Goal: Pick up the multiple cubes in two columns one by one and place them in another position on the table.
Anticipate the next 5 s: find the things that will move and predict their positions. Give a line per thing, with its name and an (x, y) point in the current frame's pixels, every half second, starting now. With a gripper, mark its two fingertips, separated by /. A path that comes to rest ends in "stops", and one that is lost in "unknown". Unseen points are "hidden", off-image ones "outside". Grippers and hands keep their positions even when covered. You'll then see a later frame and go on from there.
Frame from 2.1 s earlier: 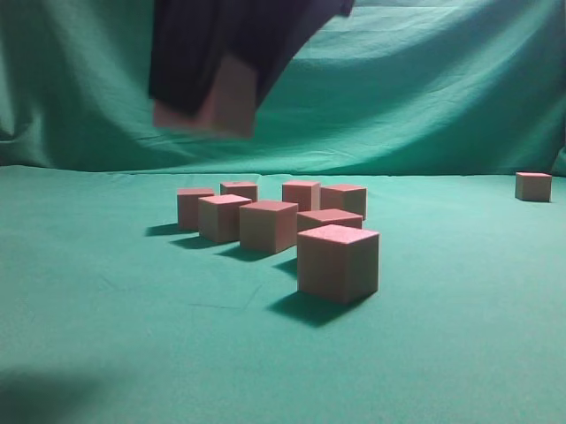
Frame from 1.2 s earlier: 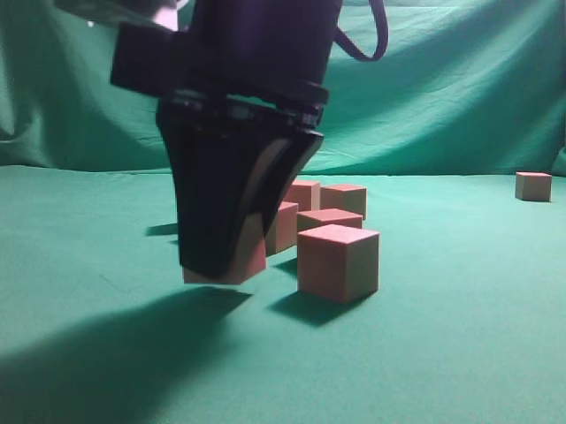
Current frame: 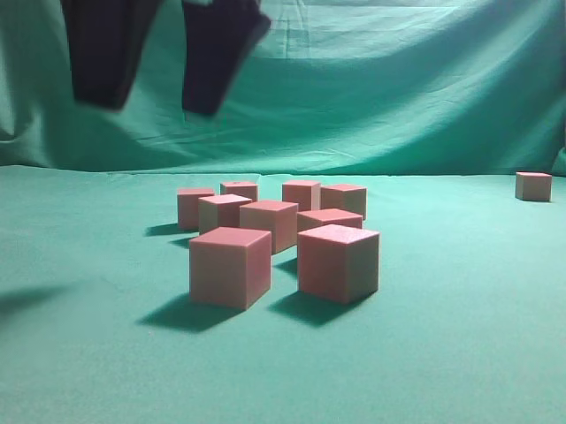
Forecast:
pink cube: (533, 186) (533, 186) (533, 186) (533, 186) (533, 186) (531, 175) (513, 79) hidden hidden (112, 119) (138, 221)
black robot gripper: (101, 106)/(202, 113) (330, 70)/(404, 56) (489, 53)/(540, 41) (508, 110)/(564, 103) (495, 186)/(560, 180) (496, 186)/(553, 180) (489, 92)/(534, 84) outside outside (74, 142)/(150, 141) (104, 247)/(170, 233)

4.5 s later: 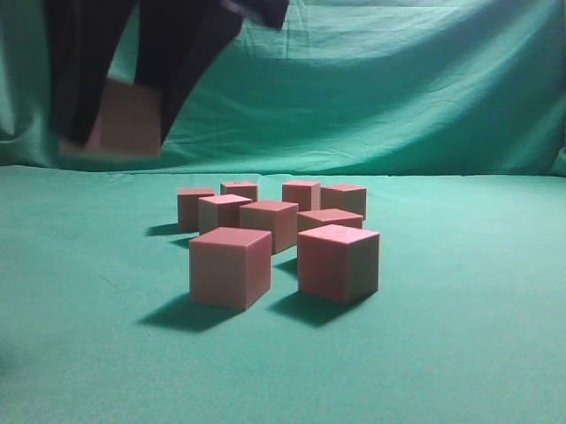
pink cube: (112, 119) (139, 225) (139, 241) (134, 256) stops
black robot gripper: (74, 142)/(150, 141) (105, 252)/(171, 237) (106, 268)/(172, 251) (30, 260)/(198, 232) outside outside outside outside outside outside outside

